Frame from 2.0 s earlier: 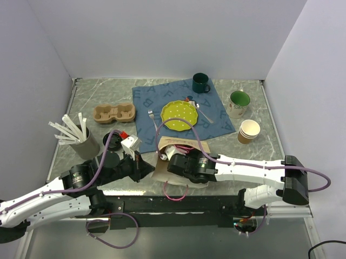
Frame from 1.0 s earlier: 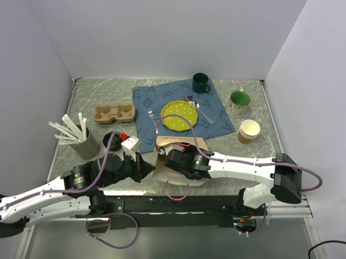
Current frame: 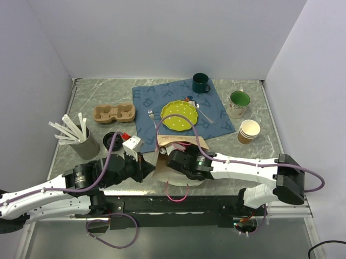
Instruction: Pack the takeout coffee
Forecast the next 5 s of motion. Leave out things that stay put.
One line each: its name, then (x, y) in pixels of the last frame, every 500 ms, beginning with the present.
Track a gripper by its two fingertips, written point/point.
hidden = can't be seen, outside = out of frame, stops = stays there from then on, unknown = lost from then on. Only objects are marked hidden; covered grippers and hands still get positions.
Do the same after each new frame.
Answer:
paper bag with pink handles: (181, 159) (183, 160) (186, 161) (188, 162) (188, 161) (187, 160) (187, 159) (187, 158) (186, 155) (185, 153) (184, 152)
robot's left gripper: (155, 167)/(155, 167) (157, 167)/(157, 167) (161, 165)/(161, 165) (163, 165)/(163, 165) (162, 164)/(162, 164) (161, 165)/(161, 165) (160, 164)/(160, 164) stops
robot's right gripper: (190, 162)/(198, 150) (194, 165)/(203, 150) (199, 169)/(209, 153) (200, 171)/(210, 154) (200, 170)/(210, 152) (196, 171)/(206, 153) (195, 169)/(205, 151) (195, 167)/(204, 150) (193, 164)/(203, 147) (193, 163)/(203, 145) (190, 161)/(200, 146)

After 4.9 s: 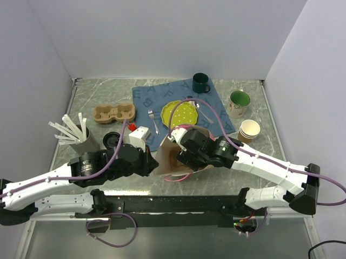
paper bag with pink handles: (184, 152) (184, 152) (185, 153) (187, 155) (187, 154) (187, 153) (187, 152) (187, 151) (187, 148) (187, 145) (188, 143)
robot's left gripper: (158, 163)/(158, 163) (158, 162)/(158, 162) (160, 162)/(160, 162) (160, 163)/(160, 163) (161, 158)/(161, 158) (158, 153)/(159, 153) (154, 151)/(162, 152) (148, 146)/(165, 148) (145, 139)/(165, 141) (144, 136)/(164, 139) (143, 135)/(163, 138)
robot's right gripper: (191, 161)/(200, 146) (189, 161)/(197, 148) (185, 166)/(191, 155) (185, 168)/(192, 155) (185, 168)/(190, 157) (185, 166)/(191, 156) (185, 164)/(192, 154) (185, 163)/(192, 153) (186, 159)/(193, 150) (187, 153)/(195, 144) (189, 142)/(197, 133)

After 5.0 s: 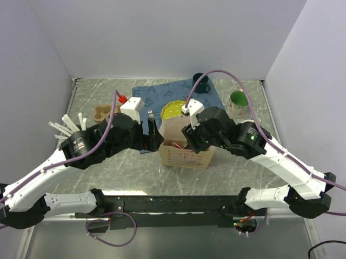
robot's left gripper: (143, 135)/(163, 138) (142, 131)/(162, 135) (141, 117)/(161, 121) (119, 93)/(142, 88) (78, 97)/(98, 86) (68, 114)/(81, 103) (64, 123)/(71, 116) (68, 141)/(74, 135) (74, 143)/(75, 142) (68, 139)/(69, 137) (69, 144)/(73, 139)
robot's right gripper: (188, 142)/(197, 134) (191, 133)/(200, 126) (199, 127)/(219, 118) (224, 146)/(243, 139) (222, 147)/(241, 140) (222, 154)/(240, 147) (218, 161)/(235, 153) (216, 161)/(233, 152) (214, 160)/(231, 151) stops

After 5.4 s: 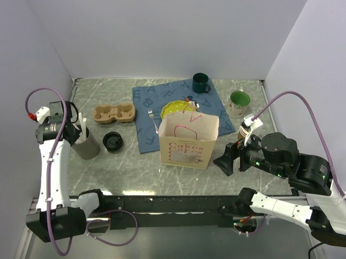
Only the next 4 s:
white paper-wrapped straw: (67, 134) (62, 130) (49, 93) (119, 79) (137, 96) (154, 114) (172, 138) hidden hidden
robot's left gripper: (71, 141)/(71, 141) (59, 129)/(59, 129) (57, 98)/(57, 98) (109, 79)/(109, 79) (126, 105)/(126, 105) (132, 112)/(132, 112) (132, 106)/(147, 101) (136, 98)/(148, 97) (140, 103)/(150, 103)
robot's right gripper: (213, 159)/(230, 149) (216, 158)/(232, 148) (222, 153)/(239, 140) (224, 151)/(242, 139) (222, 151)/(240, 139) (222, 151)/(240, 140) (221, 147)/(240, 138) (213, 134)/(234, 129) (203, 130)/(225, 129)

